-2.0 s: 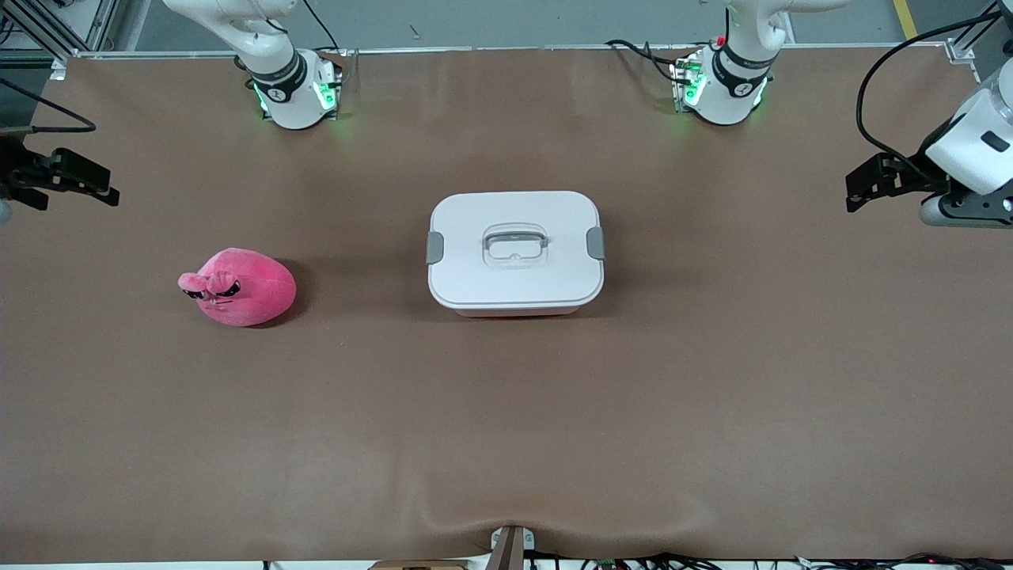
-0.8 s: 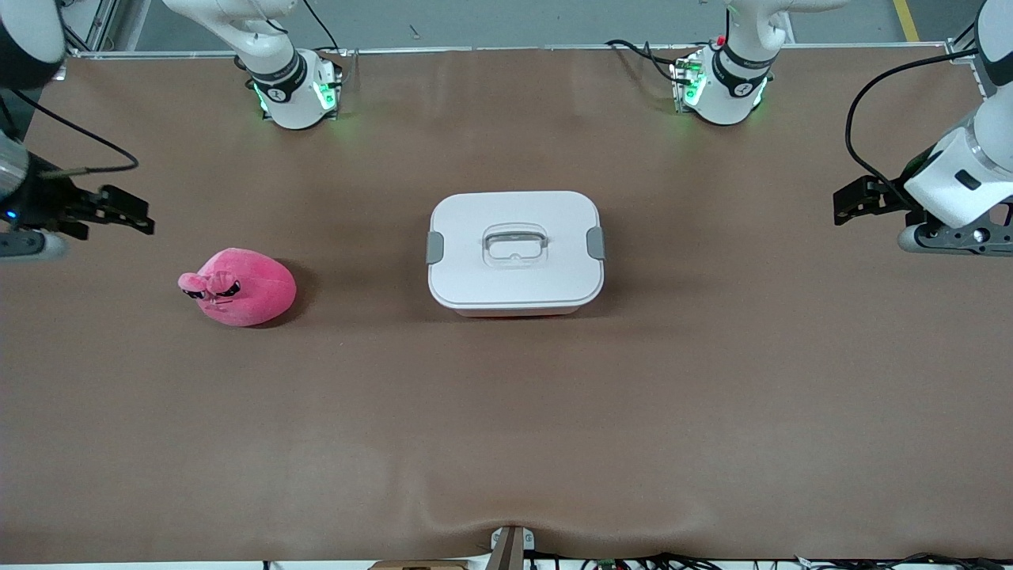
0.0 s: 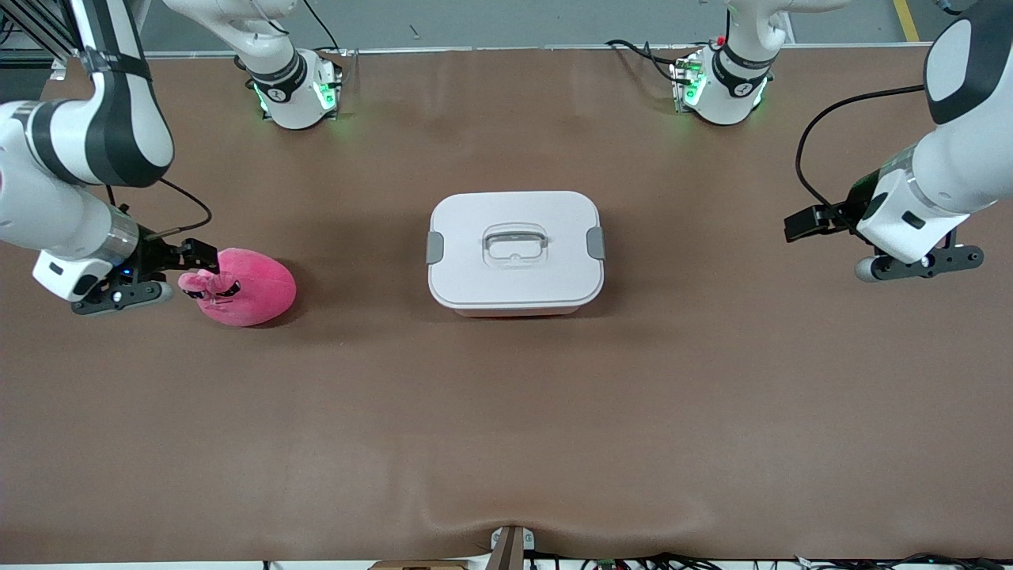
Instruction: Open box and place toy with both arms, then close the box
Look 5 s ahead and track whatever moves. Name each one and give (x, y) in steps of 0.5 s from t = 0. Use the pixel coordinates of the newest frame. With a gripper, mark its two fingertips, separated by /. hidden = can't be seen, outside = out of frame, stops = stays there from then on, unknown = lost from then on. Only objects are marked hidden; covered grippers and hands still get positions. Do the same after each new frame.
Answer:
pink plush toy: (241, 287) (241, 287) (243, 287) (243, 286) (240, 282) (242, 275) (233, 277) (248, 277) (263, 280) (266, 280) (274, 286)
robot's left gripper: (791, 237)/(849, 229) (757, 237)/(811, 220) (715, 246)/(762, 219) (677, 264)/(711, 227) (625, 290)/(643, 245) (568, 275)/(575, 228) (525, 259)/(523, 217) (508, 246)/(505, 212) (513, 247)/(511, 218) (517, 245)/(516, 227) (517, 241)/(516, 238)
robot's right gripper: (164, 281)/(214, 270) (183, 284)/(227, 274) (207, 281)/(231, 276) (218, 281)/(222, 280) (204, 270)/(207, 269) (200, 259)/(203, 258) (194, 256)/(197, 254) (214, 252)/(217, 249) (230, 253)/(232, 249) (227, 257)/(229, 254) (239, 258)/(240, 254)

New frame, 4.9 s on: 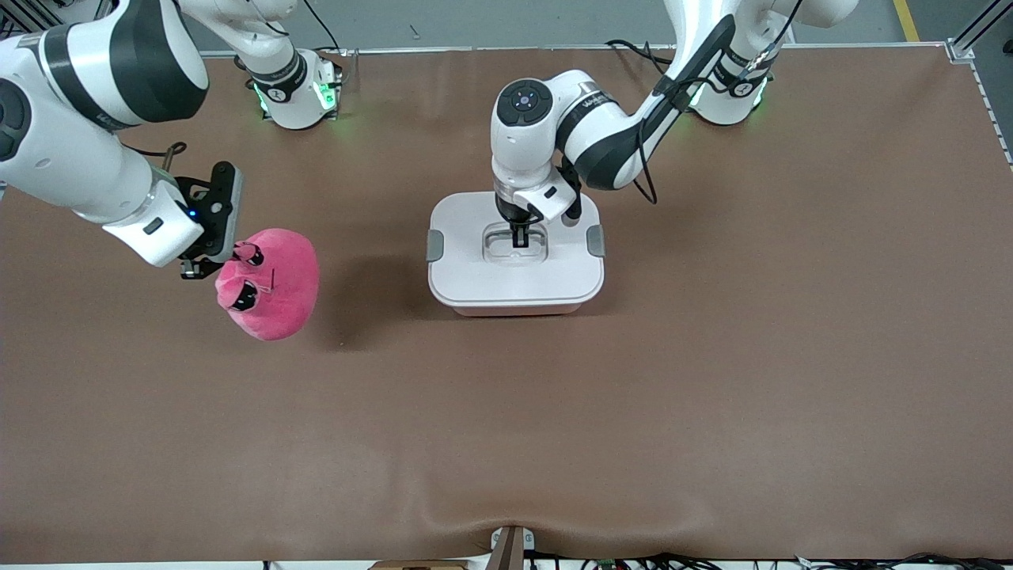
pink plush toy: (269, 283) (288, 291) (340, 270) (393, 250) (435, 235) (447, 235) (466, 239) (498, 248) (530, 258) stops
white box lid with grey handle: (516, 249) (514, 249) (564, 257) (615, 265) (657, 268) (679, 255) (693, 247) (693, 246) (693, 245) (672, 240) (650, 235)
robot's left gripper: (517, 241)/(517, 237) (515, 243)/(515, 239) (532, 230)/(532, 226) (622, 242)/(623, 238) (673, 271)/(674, 267) (715, 258)/(717, 254) (711, 250)/(713, 246) (712, 251)/(713, 247) (711, 251)/(713, 247) (706, 249)/(707, 245) (683, 242)/(684, 238)
robot's right gripper: (234, 257)/(235, 253) (253, 261)/(253, 257) (275, 255)/(274, 251) (340, 228)/(339, 225) (422, 192)/(421, 189) (438, 194)/(437, 191) (444, 198)/(442, 195) (451, 201)/(450, 198) (442, 218)/(431, 188) (317, 248)/(323, 199) (196, 279)/(234, 233)

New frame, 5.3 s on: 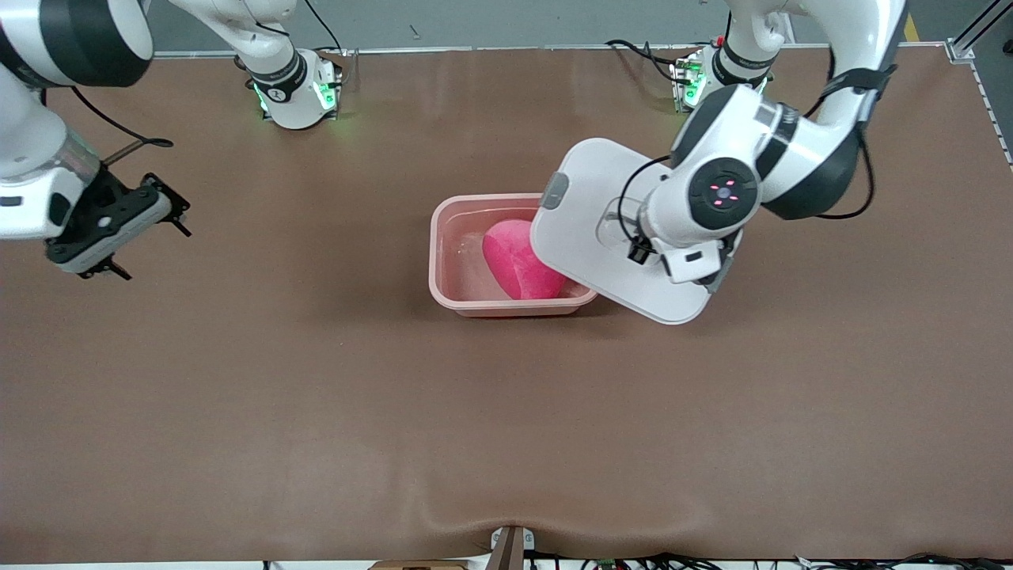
white box lid with grey handle: (635, 231) (579, 238) (551, 254) (551, 259) (548, 259) (539, 258) (529, 259) (520, 260) (514, 256) stops
robot's left gripper: (642, 233)/(644, 230) (582, 236)/(583, 232) (558, 252)/(558, 248) (556, 255)/(557, 251) (553, 254)/(553, 250) (547, 256)/(547, 253) (527, 254)/(527, 250) (516, 251)/(516, 248) (515, 249)/(515, 246) (509, 243)/(509, 239) (511, 242)/(511, 238)
robot's right gripper: (130, 275)/(185, 236) (82, 251)/(148, 229) (66, 229)/(128, 222) stops

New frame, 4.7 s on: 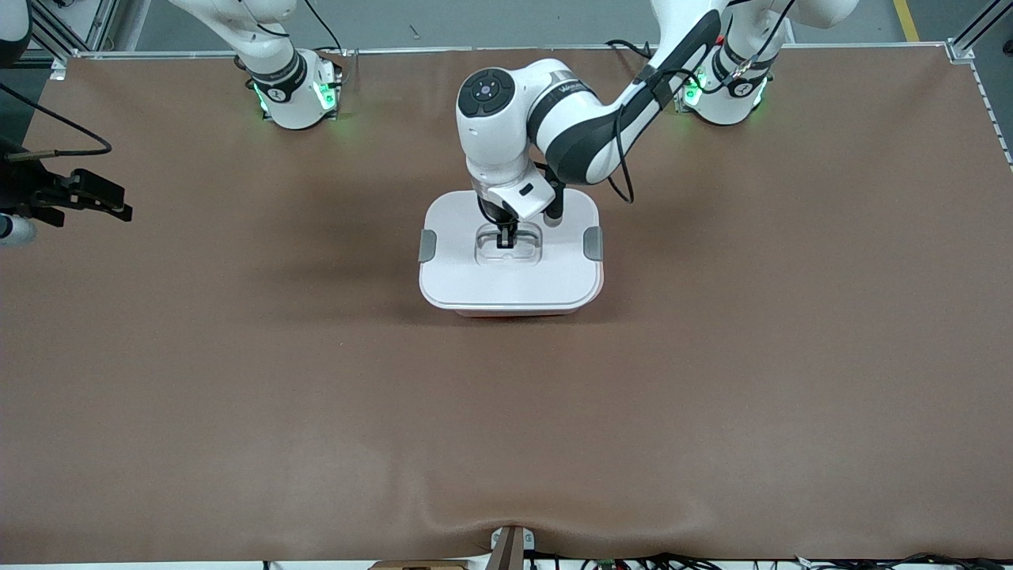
robot's left gripper: (509, 242)/(510, 239) (512, 241)/(512, 238) (514, 240)/(514, 237) (516, 241)/(516, 238) (517, 240)/(517, 237) (519, 241)/(519, 238) (522, 253)/(524, 231) (536, 250)/(550, 206) (624, 275)/(654, 232) (718, 302)/(759, 266) (765, 285)/(816, 258)

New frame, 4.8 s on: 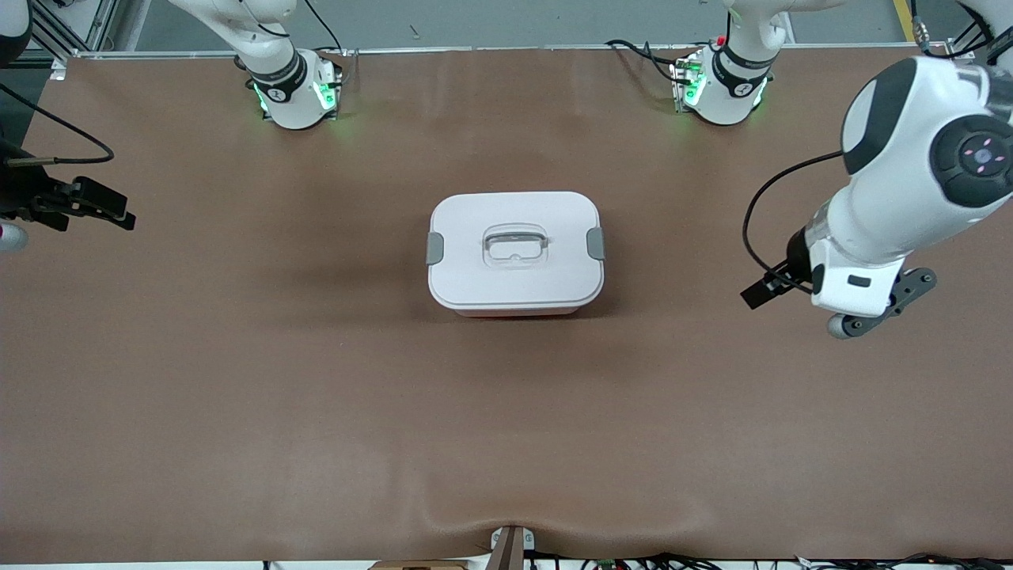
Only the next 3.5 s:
robot's left gripper: (750, 299)/(796, 268) (804, 259)/(863, 240) (844, 216)/(909, 204) (850, 212)/(917, 203) (853, 209)/(921, 202) (861, 210)/(929, 205) (834, 209)/(900, 208) (823, 207)/(889, 208)
robot's right gripper: (69, 226)/(130, 225) (69, 226)/(130, 225) (64, 225)/(125, 225) (33, 213)/(98, 213) stops

